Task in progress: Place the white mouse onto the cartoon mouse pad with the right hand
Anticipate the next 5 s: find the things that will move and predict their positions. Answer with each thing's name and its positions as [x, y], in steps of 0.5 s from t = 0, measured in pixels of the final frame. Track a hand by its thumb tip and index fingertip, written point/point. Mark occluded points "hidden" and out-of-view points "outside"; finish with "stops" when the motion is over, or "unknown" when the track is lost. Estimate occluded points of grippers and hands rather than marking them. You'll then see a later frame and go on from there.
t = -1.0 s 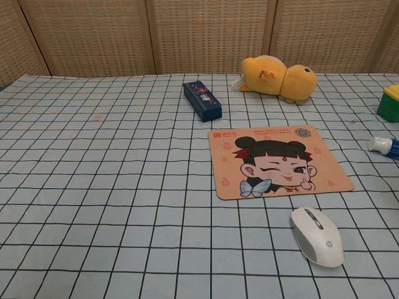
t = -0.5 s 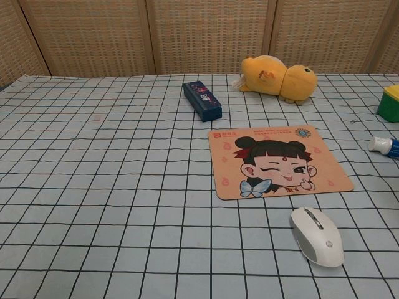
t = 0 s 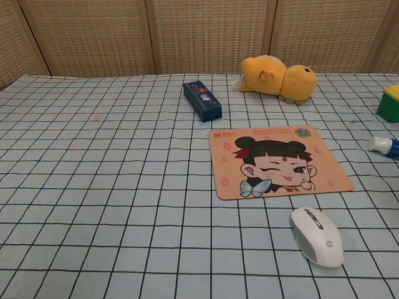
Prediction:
white computer mouse: [317, 237] [317, 237] [317, 237] [317, 237] [317, 237] [317, 237] [319, 237] [324, 234] [322, 213] [307, 176] [288, 161]
five-fingered robot hand: outside [398, 134]/[370, 99] [396, 199]/[334, 168] [377, 240]/[306, 218] [362, 242]/[291, 226] [356, 243]/[287, 230] [353, 248]/[291, 238] [352, 252]/[307, 246] [346, 234]/[305, 225] [327, 195]/[291, 186] [305, 177]/[271, 169]

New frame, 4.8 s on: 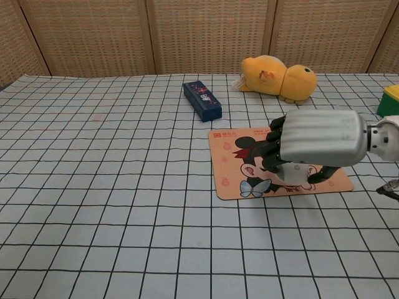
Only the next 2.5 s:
white computer mouse: [291, 164] [281, 156] [276, 150] [274, 151] stops
five-fingered robot hand: [308, 180]/[274, 172] [298, 170]/[265, 164] [292, 163]/[260, 159] [300, 159]/[263, 153] [326, 153]/[284, 137] outside

